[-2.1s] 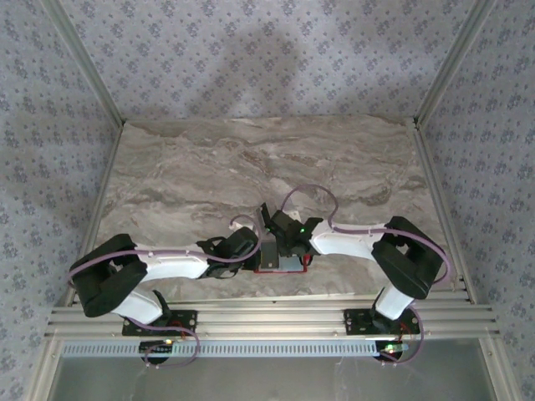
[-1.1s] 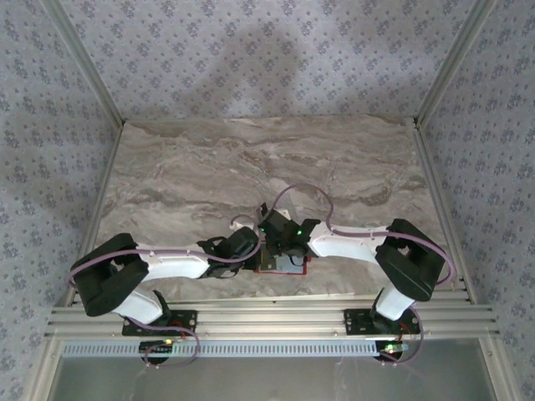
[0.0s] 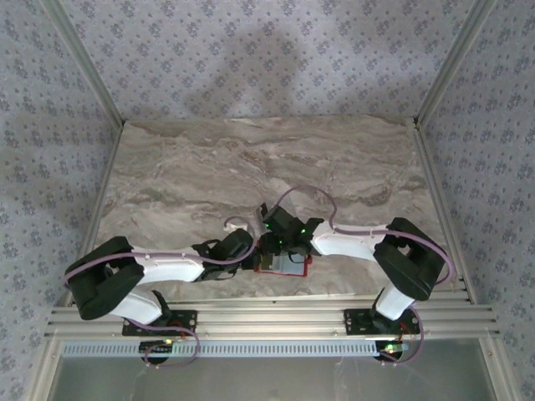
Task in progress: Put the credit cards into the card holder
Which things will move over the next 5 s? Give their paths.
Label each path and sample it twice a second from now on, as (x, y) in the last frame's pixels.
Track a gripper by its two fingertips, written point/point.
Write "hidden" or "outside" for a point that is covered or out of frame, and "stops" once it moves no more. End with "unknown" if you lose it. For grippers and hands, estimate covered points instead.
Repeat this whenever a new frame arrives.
red card holder: (282, 259) (273, 260) (267, 262) (267, 262) (268, 262) (273, 263) (277, 263) stops
black credit card: (266, 256) (258, 261) (255, 266) (255, 266) (256, 266) (260, 265) (263, 264) stops
robot's left gripper: (251, 257)/(258, 256) (229, 260)/(241, 259) (216, 265)/(231, 264) (220, 267)/(236, 267) (232, 262)/(250, 263) (238, 261)/(254, 262) (246, 259)/(255, 260) stops
robot's right gripper: (262, 248)/(276, 247) (247, 252)/(261, 250) (237, 255)/(251, 251) (231, 240)/(246, 236) (273, 251)/(280, 250) (281, 252)/(287, 251) (288, 249)/(298, 249) (266, 221)/(280, 219) (260, 213)/(273, 210) (255, 216)/(266, 214) (254, 216)/(261, 215)

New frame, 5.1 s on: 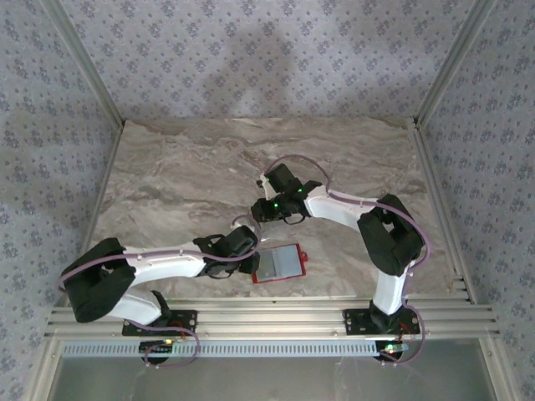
robot's left gripper: (247, 259)/(255, 261) (245, 260)/(254, 261) (245, 261)/(253, 262) (244, 254)/(254, 255) (231, 248)/(241, 247) (234, 241)/(237, 240) (246, 232)/(250, 231) stops

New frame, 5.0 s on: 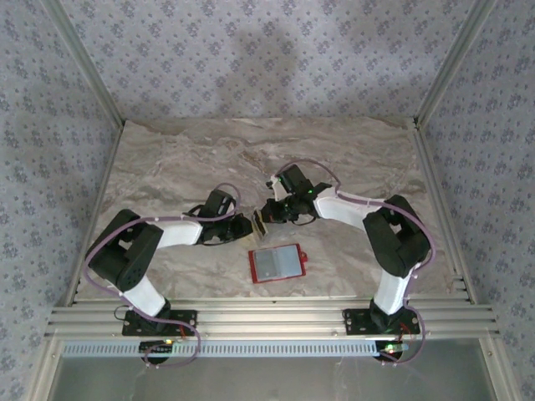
black and gold credit card: (261, 223) (264, 224) (266, 223) (269, 222) (274, 220) (284, 217) (296, 216) (302, 229) (296, 236) (288, 248) (283, 264)
robot's left gripper: (249, 231)/(252, 230) (254, 226)/(257, 225) (261, 221)/(263, 220) (265, 219)/(267, 218) (265, 219)/(267, 218) (265, 219)/(267, 218) (255, 223)/(265, 221) (247, 251)/(264, 254) (246, 255)/(263, 260) (247, 257)/(261, 260) (250, 257)/(260, 260)
robot's right gripper: (262, 219)/(263, 219) (267, 219)/(267, 219) (269, 218)/(269, 218) (270, 217)/(272, 217) (273, 217)/(273, 217) (285, 209)/(286, 209) (299, 211)/(299, 211) (307, 221)/(308, 221) (304, 225)/(305, 225) (289, 241)/(290, 241) (287, 258)/(287, 258)

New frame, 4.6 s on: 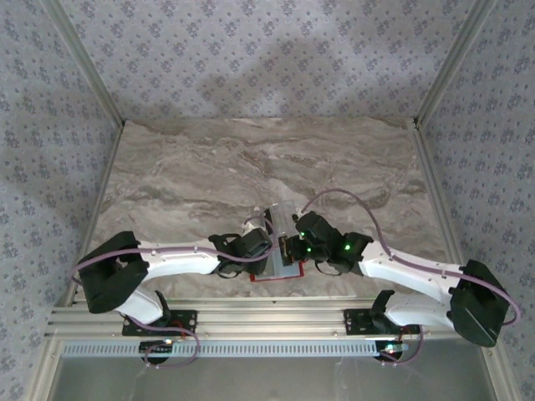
black and gold credit card: (286, 251) (283, 267) (280, 267) (278, 264) (276, 262) (274, 262) (272, 264) (270, 263) (268, 261) (262, 260) (264, 262)
black credit card: (268, 221) (268, 221) (268, 221) (267, 221) (266, 221) (265, 221) (263, 221) (263, 220) (261, 220) stops
robot's right gripper: (288, 246)/(288, 246) (286, 261)/(286, 261) (283, 261)/(284, 261) (280, 257)/(281, 257) (279, 255)/(279, 255) (275, 256)/(276, 256) (276, 259)/(276, 259) (276, 256)/(276, 257) (272, 256)/(273, 256) (265, 255)/(266, 255) (264, 257)/(267, 258)

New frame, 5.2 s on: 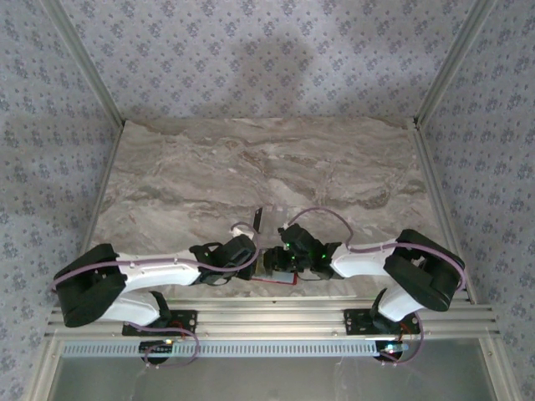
red card holder: (273, 265) (278, 265) (283, 265) stops
robot's left gripper: (247, 263)/(252, 264) (245, 263)/(253, 265) (242, 261)/(252, 263) (235, 260)/(249, 262) (242, 264)/(254, 265) (248, 263)/(260, 264) stops
robot's right gripper: (264, 261)/(271, 262) (262, 262)/(277, 262) (275, 263)/(297, 261) (291, 259)/(310, 258) (291, 255)/(303, 253) (290, 257)/(302, 254) (296, 255)/(297, 255) (288, 256)/(289, 256) (294, 256)/(304, 254) (295, 254)/(297, 254) (292, 252)/(292, 252)

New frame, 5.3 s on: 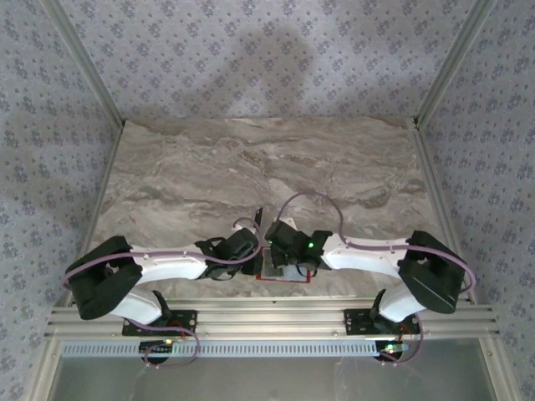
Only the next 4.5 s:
robot's left gripper: (250, 263)/(259, 264) (249, 262)/(259, 263) (237, 265)/(250, 265) (216, 256)/(230, 254) (223, 235)/(237, 230) (239, 220)/(247, 217) (247, 224)/(254, 221) (249, 224)/(256, 222) stops
robot's right gripper: (280, 252)/(280, 252) (266, 253)/(270, 252) (256, 257)/(267, 255) (257, 258)/(266, 256) (259, 253)/(271, 250) (270, 228)/(282, 227) (260, 220)/(272, 219) stops

